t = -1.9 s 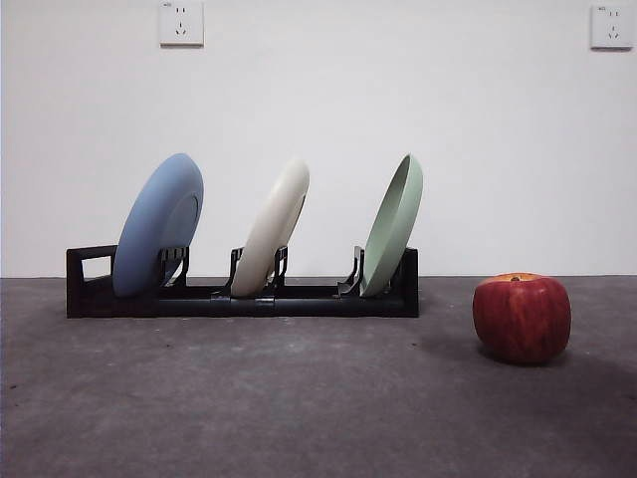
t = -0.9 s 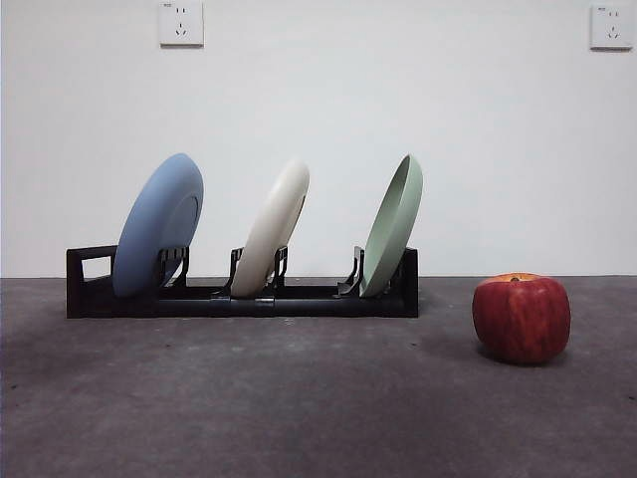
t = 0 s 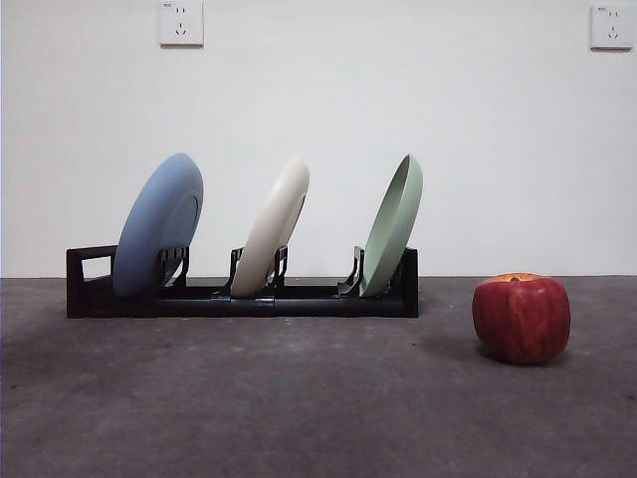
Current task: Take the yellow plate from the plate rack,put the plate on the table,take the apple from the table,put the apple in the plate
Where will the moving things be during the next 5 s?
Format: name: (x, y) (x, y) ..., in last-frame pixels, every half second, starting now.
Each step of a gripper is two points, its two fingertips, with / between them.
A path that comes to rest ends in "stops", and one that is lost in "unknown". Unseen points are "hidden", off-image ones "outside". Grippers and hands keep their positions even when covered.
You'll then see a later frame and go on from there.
pale yellow plate: (270, 228) (270, 228) (270, 228) (270, 228) (268, 228) (267, 222) (247, 113) (216, 82) (262, 259) (288, 363) (292, 374)
left gripper: outside outside (239, 67)/(290, 12) (258, 153)/(312, 132) (283, 186)/(308, 183) (288, 181)/(298, 182) (280, 98)/(290, 99) outside (291, 376)/(297, 364) (306, 392)/(317, 397) (308, 252)/(330, 264)

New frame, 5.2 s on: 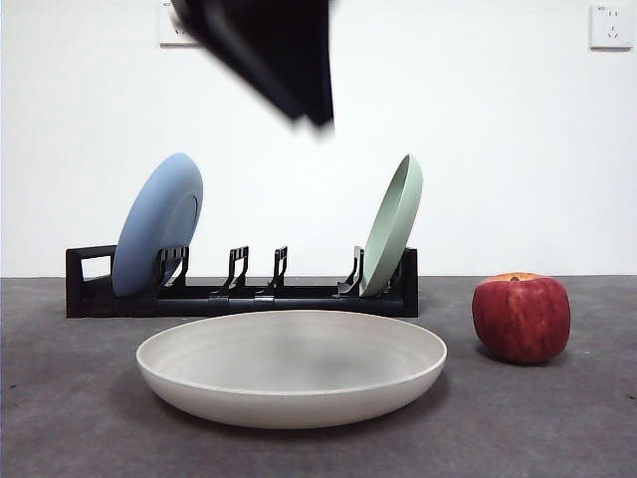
red apple: (522, 318) (522, 318) (522, 318) (522, 318) (524, 318) (339, 185) (306, 313) (316, 325) (315, 328) stops
right gripper: outside (571, 18)/(635, 46) (480, 213)/(569, 235) (475, 308)/(568, 318) (486, 310)/(563, 314) (303, 170)/(377, 189) (264, 308)/(349, 302) (273, 322)/(358, 309) (266, 325)/(362, 317) (307, 222)/(414, 243) (357, 103)/(474, 155)

